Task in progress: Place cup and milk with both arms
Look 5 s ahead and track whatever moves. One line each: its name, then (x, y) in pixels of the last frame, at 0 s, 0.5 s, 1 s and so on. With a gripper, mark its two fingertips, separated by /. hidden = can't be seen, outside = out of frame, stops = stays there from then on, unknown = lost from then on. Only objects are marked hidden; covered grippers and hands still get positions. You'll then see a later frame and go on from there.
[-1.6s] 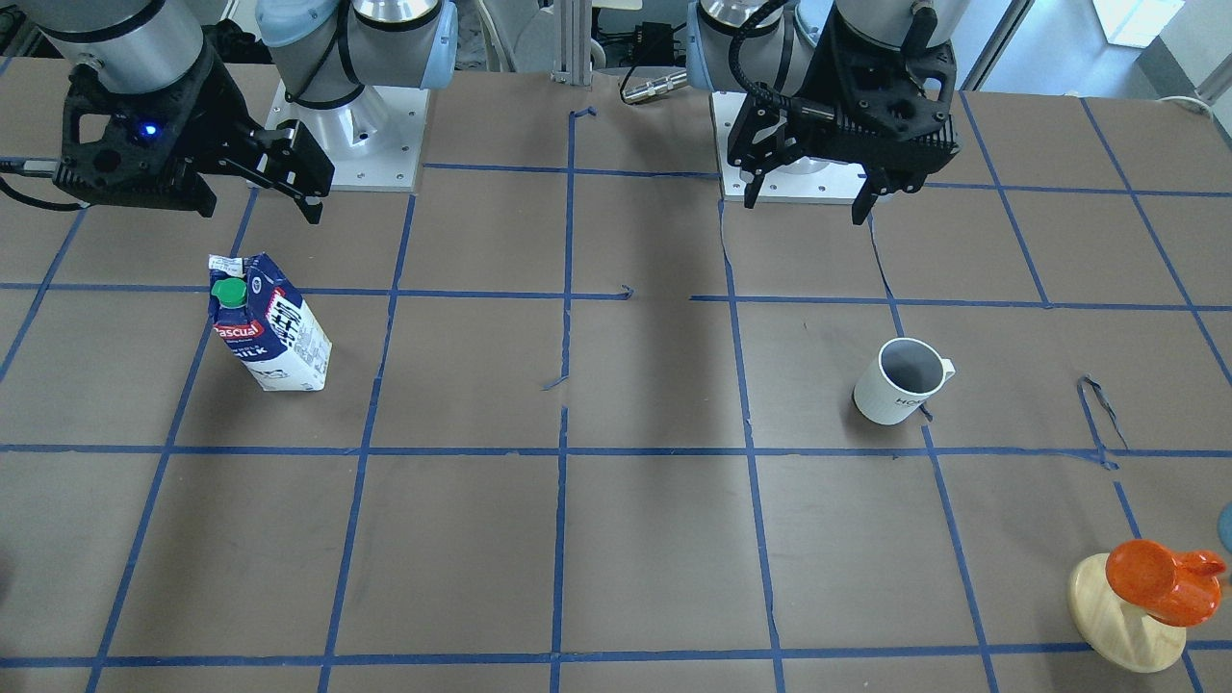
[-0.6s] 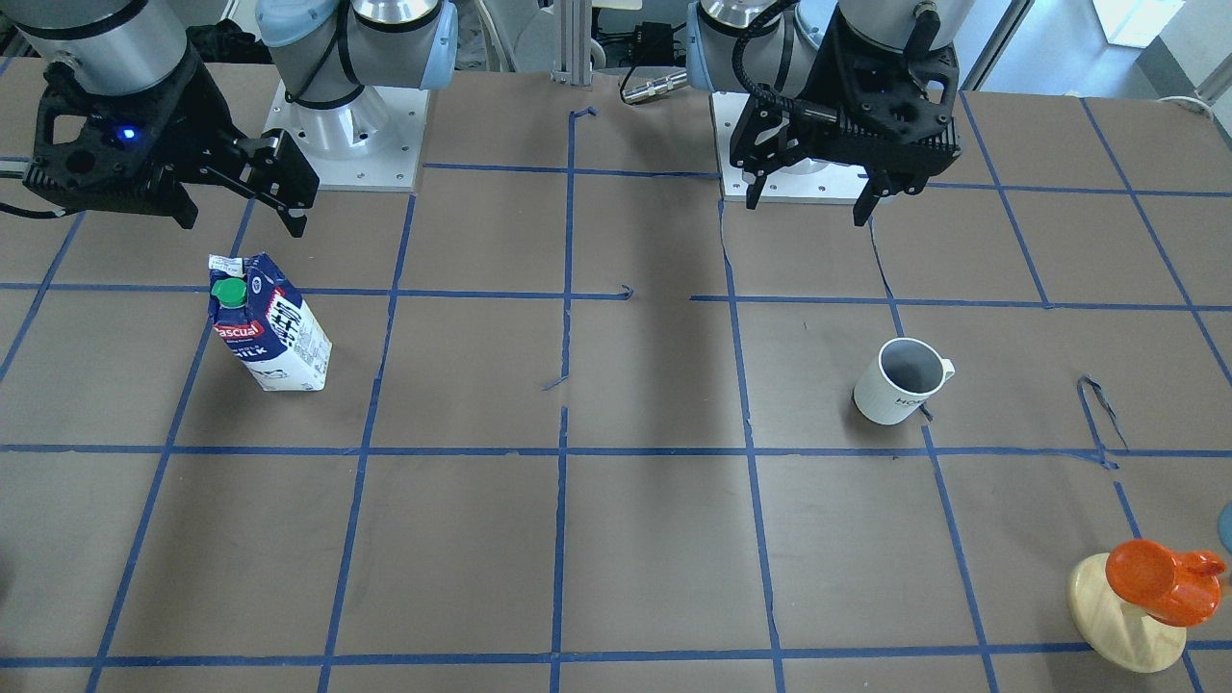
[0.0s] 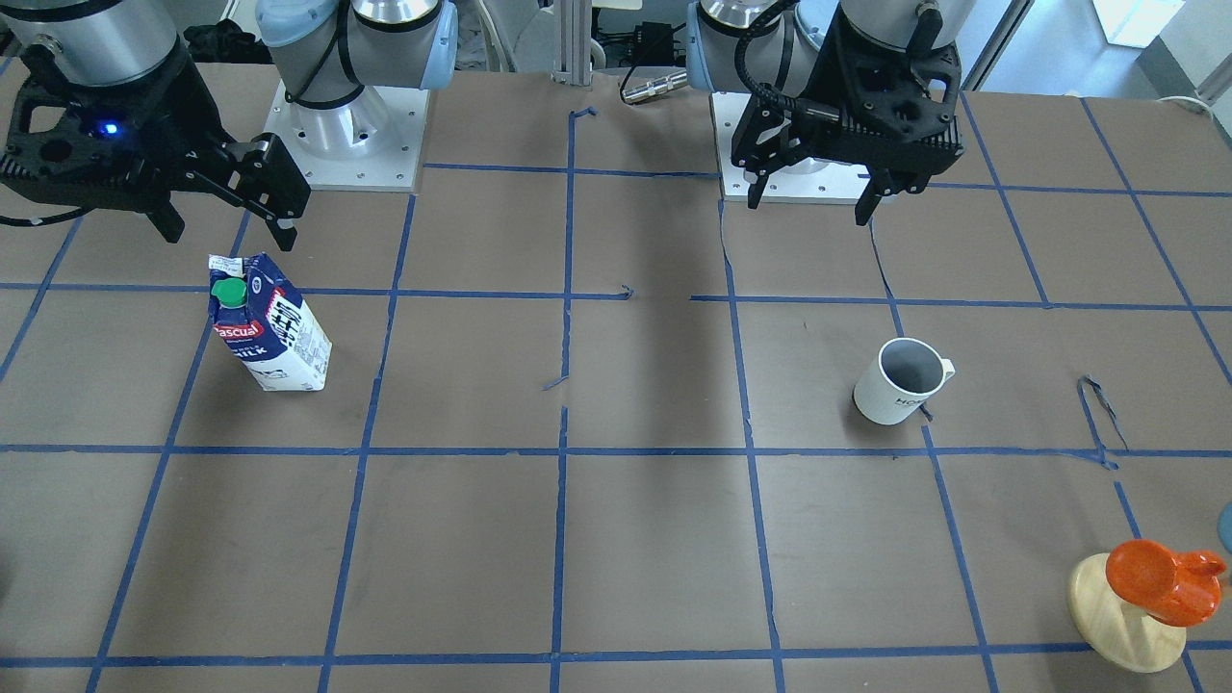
robot's left gripper: (855, 217)/(758, 201) (852, 221)/(756, 206) (853, 220)/(757, 206) (854, 217)/(758, 204) (856, 217)/(759, 203) (852, 217)/(761, 204) (857, 215)/(760, 201) (875, 243)/(785, 232) (909, 315)/(832, 303) (906, 355)/(841, 346) (887, 372)/(840, 365)

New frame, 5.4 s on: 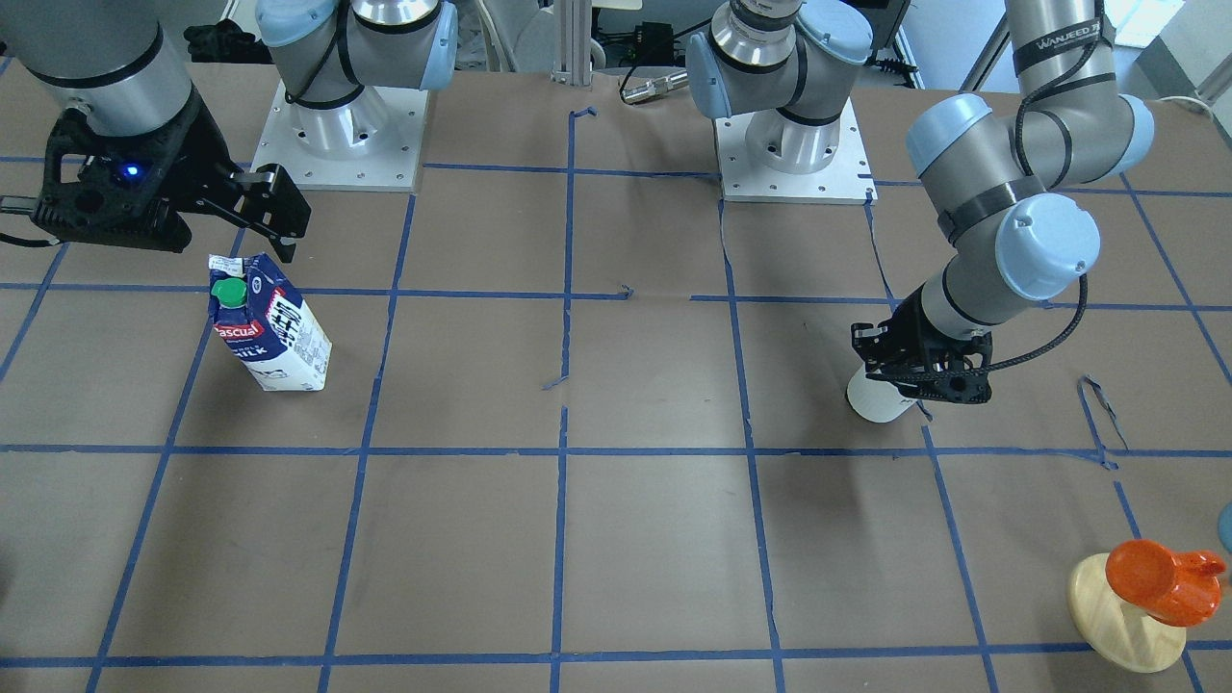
white mug: (891, 381) (776, 366) (661, 351) (587, 340) (570, 333) (554, 327) stops
blue and white milk carton: (270, 325) (270, 325) (270, 325) (270, 325) (270, 325) (269, 325) (267, 326) (274, 328) (332, 330) (390, 332) (435, 333)
robot's left gripper: (869, 379)/(866, 378) (836, 390)/(833, 391) (644, 358)/(641, 358) (549, 315)/(546, 315) (541, 309)/(530, 306) (565, 300)/(507, 284) (648, 275)/(563, 261) (795, 240)/(704, 229) (879, 221)/(786, 215) stops
robot's right gripper: (286, 254)/(187, 245) (262, 281)/(163, 281) (253, 307)/(160, 308) (249, 306)/(165, 302) (266, 300)/(186, 296) (275, 297)/(199, 292) (276, 297)/(210, 290) (256, 298)/(224, 294) (295, 310)/(265, 305) (386, 307)/(356, 303) (437, 289)/(407, 287)

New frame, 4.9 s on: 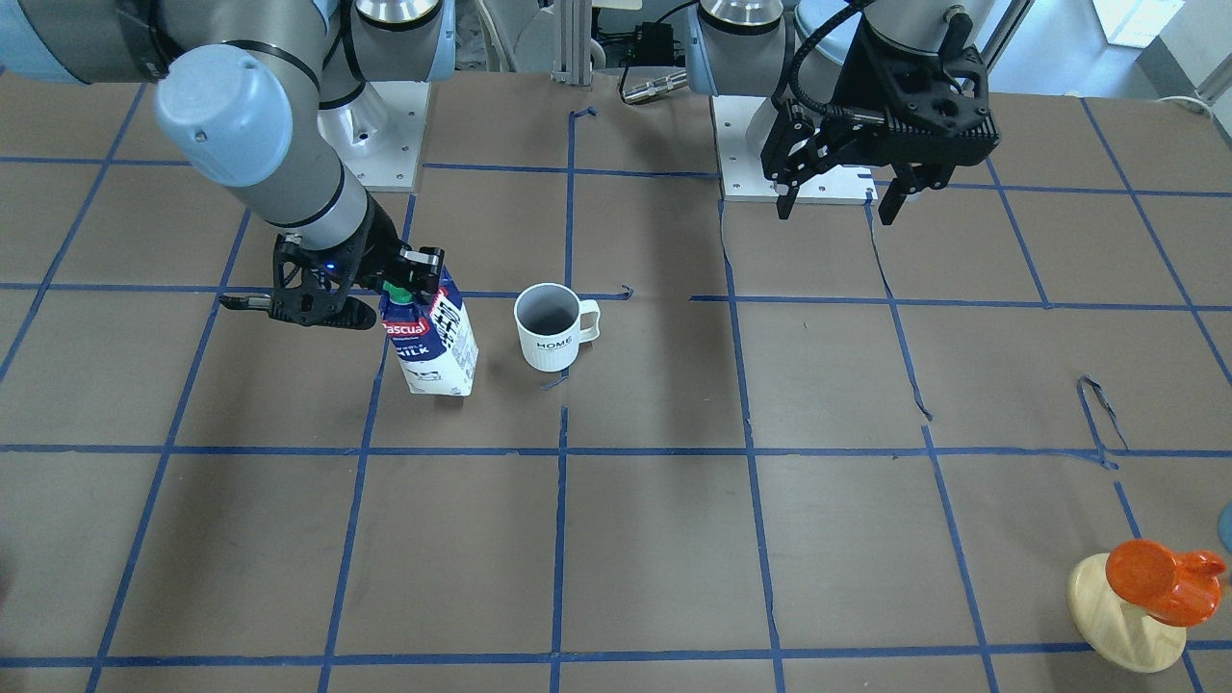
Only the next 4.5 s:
blue and white milk carton: (431, 333) (445, 332) (458, 332) (470, 331) stops
robot's right gripper: (426, 294)/(396, 291) (454, 284)/(424, 283) (465, 282)/(435, 281) (471, 292)/(441, 292) (474, 291)/(401, 289) (364, 283)/(275, 271) (284, 242)/(186, 225) (312, 231)/(218, 220) (336, 227)/(245, 221) (331, 224)/(240, 216)

